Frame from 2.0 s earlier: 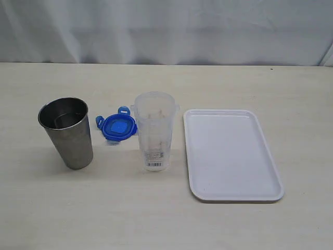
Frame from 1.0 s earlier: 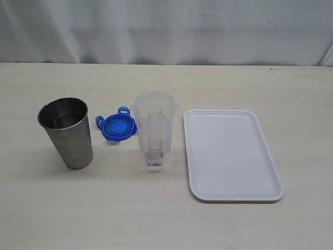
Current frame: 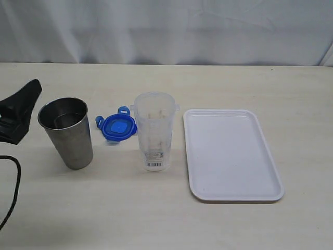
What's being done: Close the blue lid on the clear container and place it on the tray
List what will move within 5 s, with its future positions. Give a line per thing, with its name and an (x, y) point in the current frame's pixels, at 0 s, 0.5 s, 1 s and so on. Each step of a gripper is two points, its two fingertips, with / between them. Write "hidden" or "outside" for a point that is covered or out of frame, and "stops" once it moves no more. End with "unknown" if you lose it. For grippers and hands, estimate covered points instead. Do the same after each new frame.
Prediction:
robot's left gripper: outside/(36, 81) (2, 84)/(56, 104) (22, 113)/(68, 131) (41, 126)/(81, 146) (54, 129)/(91, 146) (57, 123)/(93, 141) (59, 117)/(95, 134) (60, 110)/(96, 127) (61, 108)/(97, 126) (62, 109)/(97, 126) (68, 112)/(95, 126)

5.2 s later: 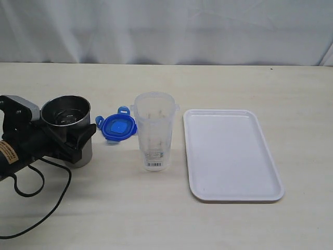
stainless steel cup: (69, 131) (79, 130) (82, 103) (85, 76) (92, 60) (105, 61) (119, 62) (125, 63) stops
robot's left gripper: (68, 112)/(95, 127) (80, 110)/(104, 127) (79, 90)/(104, 107) (81, 54)/(108, 69) (103, 36)/(128, 53) (126, 44)/(149, 68) (130, 46)/(150, 77) (132, 44)/(148, 79) (133, 43)/(147, 80) stops

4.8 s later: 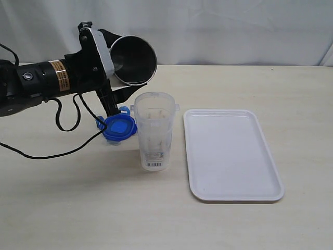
stainless steel cup: (127, 64) (127, 64) (128, 64) (128, 64) (128, 65) (125, 64) (108, 61) (91, 58) (78, 56) (75, 57) (77, 60)
robot's left gripper: (134, 42)/(146, 81) (135, 42)/(145, 81) (135, 41)/(144, 81) (135, 41)/(144, 81) (136, 41)/(144, 81) (136, 41)/(144, 81) (123, 43)/(144, 73) (85, 38)/(114, 48) (66, 40)/(93, 43) (69, 46)/(94, 49) (70, 47)/(95, 50)

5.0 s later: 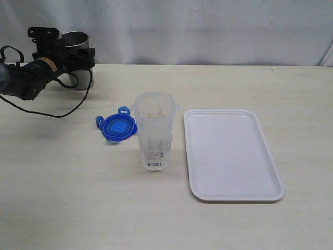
robot's left gripper: (70, 47)/(95, 50) (78, 49)/(102, 53) (78, 49)/(102, 55) (77, 53)/(103, 60) (73, 55)/(104, 62) (69, 64)/(100, 72) (65, 73)/(96, 80) (49, 72)/(85, 80) outside outside/(35, 76) (37, 94)/(61, 95)

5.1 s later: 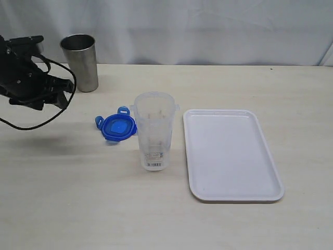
blue lid: (119, 127) (119, 127) (120, 127) (120, 127) (115, 125) (104, 103) (110, 75) (130, 61) (138, 50) (130, 36) (109, 24)
robot's left gripper: (44, 102)/(67, 102) (90, 112)/(102, 112) (94, 113)/(107, 114) (95, 119)/(108, 120) (103, 121)/(104, 121) (95, 86)/(96, 86) (92, 55)/(93, 55) (127, 42)/(127, 43) (135, 25)/(135, 27) (131, 19)/(131, 21) outside

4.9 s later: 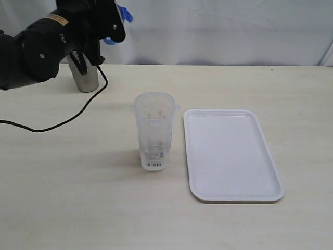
blue lid: (110, 22) (108, 34) (132, 46) (148, 55) (158, 64) (160, 72) (159, 76) (160, 80) (161, 82) (161, 80) (158, 86)
robot's left gripper: outside/(101, 1) (100, 14)/(102, 16) (126, 25)/(127, 26) (142, 32)/(142, 34) (160, 43)/(160, 45) (153, 47)/(154, 49) (157, 51)/(158, 53) (153, 58)/(153, 60) (160, 59)/(160, 61) (158, 61)/(159, 63) (156, 61)/(156, 63)

